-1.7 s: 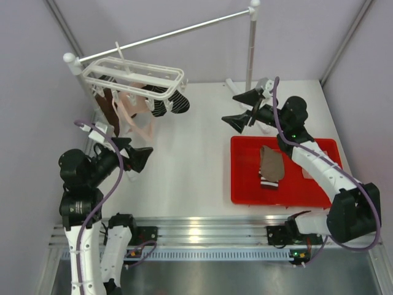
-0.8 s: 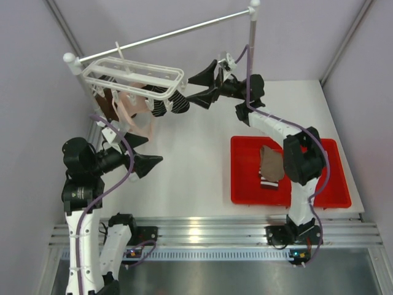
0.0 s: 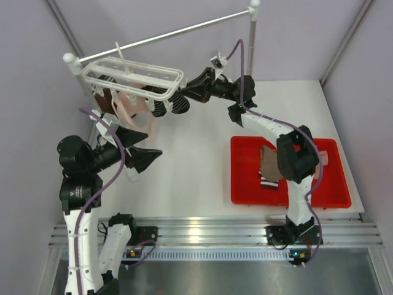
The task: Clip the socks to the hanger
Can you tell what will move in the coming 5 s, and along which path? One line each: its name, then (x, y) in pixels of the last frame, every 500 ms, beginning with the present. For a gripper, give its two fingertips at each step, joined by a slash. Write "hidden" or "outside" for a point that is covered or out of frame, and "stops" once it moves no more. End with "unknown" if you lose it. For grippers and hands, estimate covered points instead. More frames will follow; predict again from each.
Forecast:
white clip hanger: (133, 79) (134, 80) (134, 79) (145, 77) (162, 73) (166, 70) (164, 70) (163, 70) (163, 70) (167, 68) (172, 66)
robot's left gripper: (148, 134)/(161, 149) (146, 128)/(158, 141) (129, 111)/(139, 109) (125, 94)/(131, 90) (139, 82)/(145, 77) (128, 94)/(144, 94) (153, 117)/(163, 122) (166, 113)/(175, 115) (170, 106)/(181, 106) (173, 105)/(184, 105) (179, 103)/(181, 103)
robot's right gripper: (178, 90)/(178, 89) (174, 95)/(174, 93) (179, 100)/(180, 98) (189, 97)/(190, 95) (191, 102)/(191, 100) (188, 109)/(188, 107) (183, 111)/(183, 109) (177, 112)/(178, 109) (177, 112)/(178, 110) stops

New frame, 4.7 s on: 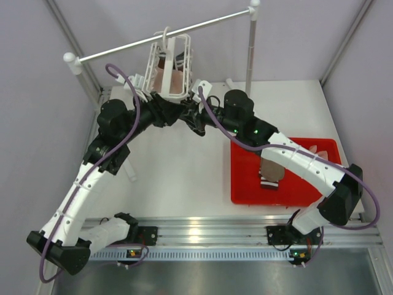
tan sock with striped cuff: (271, 167) (271, 167) (271, 167) (271, 167) (271, 166) (262, 166) (260, 167) (280, 171) (286, 174) stops
tan sock with striped cuff: (270, 169) (270, 169) (270, 169) (270, 169) (270, 169) (262, 167) (260, 168) (280, 172) (286, 174) stops
robot's right gripper: (177, 114)/(178, 112) (177, 118)/(181, 111) (205, 121)/(216, 100) (263, 166)/(268, 150) (272, 179)/(273, 172) (265, 164)/(265, 164) (283, 146)/(283, 146) (309, 171)/(309, 171) (308, 172)/(317, 165) (266, 182)/(261, 170) (255, 184)/(251, 177)

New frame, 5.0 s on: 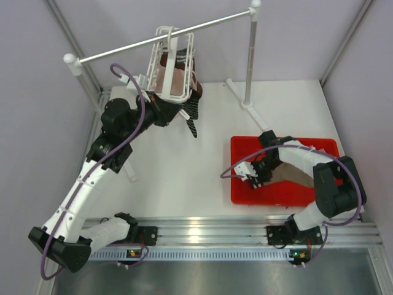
white clip hanger: (170, 65) (170, 65) (170, 65) (171, 65) (171, 66) (173, 67) (174, 66) (174, 66) (176, 66) (178, 66) (180, 66)
tan sock with striped cuff: (287, 175) (286, 173) (278, 161) (245, 135) (215, 138) (201, 143) (202, 143) (201, 140) (202, 137) (214, 130) (219, 128)
robot's left gripper: (180, 105)/(181, 105) (180, 105)/(181, 105) (180, 105)/(181, 105) (181, 105)/(181, 105) (183, 103)/(183, 104) (185, 103)/(185, 103) (186, 103)/(186, 103) (185, 103)/(186, 103) (181, 105)/(191, 108) (163, 102)/(172, 105) (162, 102)/(171, 104)
robot's right gripper: (255, 184)/(251, 177) (252, 177)/(252, 176) (265, 143)/(265, 143) (244, 108)/(244, 108) (204, 119)/(204, 119) (196, 119)/(196, 118) (194, 119)/(194, 119) (193, 117)/(193, 117) (196, 111)/(196, 111) (212, 102)/(212, 102) (213, 103)/(214, 103)

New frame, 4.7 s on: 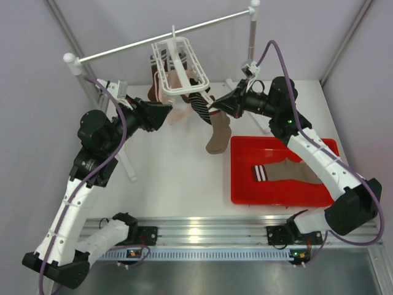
tan sock with striped cuff: (219, 128) (219, 128) (209, 126) (207, 126) (211, 128) (205, 124) (210, 125) (215, 126) (217, 126) (215, 126) (211, 127)
robot's left gripper: (161, 102)/(170, 105) (167, 105)/(174, 107) (171, 104)/(177, 106) (176, 102)/(179, 103) (179, 103)/(181, 103) (180, 103)/(182, 104) (180, 103)/(182, 104) (180, 104)/(187, 108) (185, 102)/(192, 107) (187, 104)/(191, 107) (187, 102)/(189, 103)
robot's right gripper: (213, 103)/(213, 102) (214, 104)/(214, 103) (215, 107)/(219, 102) (216, 112)/(219, 106) (192, 122)/(198, 110) (181, 118)/(189, 104) (182, 109)/(185, 105) (183, 111)/(185, 106) (184, 118)/(185, 114) (184, 117)/(185, 113) (183, 121)/(187, 110)

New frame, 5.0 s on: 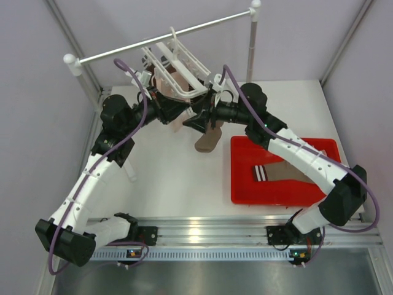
tan sock with striped cuff: (289, 172) (289, 172) (289, 172) (289, 172) (288, 171) (281, 166) (241, 152) (207, 140) (209, 144) (207, 142) (205, 138)
robot's right gripper: (183, 122)/(187, 109) (226, 127)/(236, 109) (266, 175)/(266, 163) (264, 174)/(263, 162) (260, 172)/(259, 169) (255, 157)/(255, 156) (223, 134)/(223, 133) (200, 126)/(200, 125) (198, 124)/(198, 124) stops

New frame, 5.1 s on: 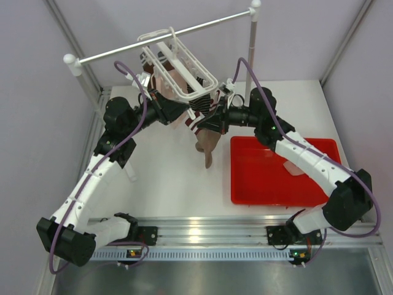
tan sock with striped cuff: (209, 125) (209, 125) (211, 124) (215, 121) (215, 122) (215, 122) (216, 120) (218, 118) stops
tan sock with striped cuff: (205, 136) (204, 134) (207, 131) (211, 129) (212, 131) (213, 132) (213, 131) (197, 127) (197, 126) (204, 127) (202, 127)
robot's left gripper: (187, 104)/(189, 104) (187, 104)/(189, 104) (178, 102)/(184, 104) (171, 100)/(174, 101) (176, 95)/(182, 97) (179, 92)/(184, 94) (181, 89)/(181, 89) (183, 91)/(183, 91) stops
robot's right gripper: (197, 124)/(197, 124) (195, 119)/(195, 118) (200, 115)/(200, 115) (205, 115)/(206, 115) (207, 117)/(207, 116) (207, 116)/(208, 115) (211, 115)/(211, 114) (215, 113)/(217, 108) (205, 114)/(206, 111) (189, 116)/(193, 111) (190, 108)/(196, 101)

